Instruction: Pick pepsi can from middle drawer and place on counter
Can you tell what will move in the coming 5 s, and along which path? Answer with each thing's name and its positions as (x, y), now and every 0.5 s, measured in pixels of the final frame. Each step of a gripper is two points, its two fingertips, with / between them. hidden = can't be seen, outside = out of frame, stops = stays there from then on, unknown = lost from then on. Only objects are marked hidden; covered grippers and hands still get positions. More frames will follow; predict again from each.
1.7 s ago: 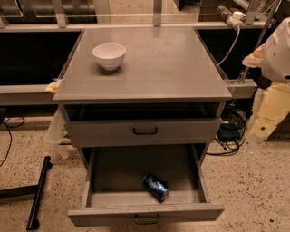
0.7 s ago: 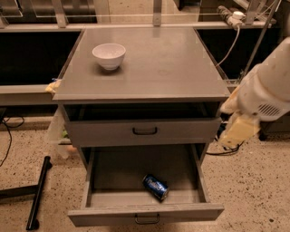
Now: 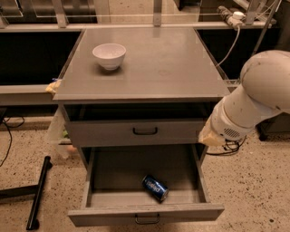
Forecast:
robot gripper: (204, 144)/(206, 136) (195, 156)/(198, 147) (187, 169)/(190, 158) (180, 175)/(183, 164) (178, 175)/(181, 164) (174, 179)/(177, 167) (163, 182)/(168, 171) (153, 185)/(160, 172) (149, 189)/(158, 172) (146, 192)/(156, 171) (146, 194)/(157, 171)

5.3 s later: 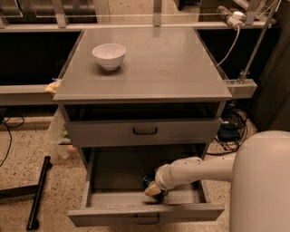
blue pepsi can: (156, 188) (156, 187) (156, 187) (155, 178) (158, 169) (161, 165) (162, 167) (154, 154) (141, 131) (140, 129) (135, 121)
robot gripper: (147, 194)/(158, 172) (150, 195)/(159, 175) (155, 194)/(161, 183) (154, 186)/(160, 173) (157, 177)/(163, 162) (160, 173)/(167, 157) (161, 175)/(168, 159) (152, 162)/(158, 147) (140, 141)/(145, 124) (138, 139)/(143, 122) (134, 134)/(139, 114)

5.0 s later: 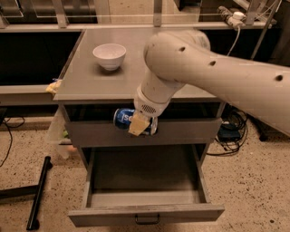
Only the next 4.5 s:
blue pepsi can: (135, 121) (134, 107) (133, 92) (138, 79) (139, 73) (141, 72) (146, 73) stops
robot gripper: (134, 134)/(139, 114) (133, 121)/(137, 99) (131, 107)/(136, 83) (137, 92)/(141, 71) (138, 84)/(143, 66) (139, 81)/(145, 65) (143, 82)/(149, 68) (143, 82)/(149, 68) (143, 83)/(150, 66) (143, 84)/(150, 65)

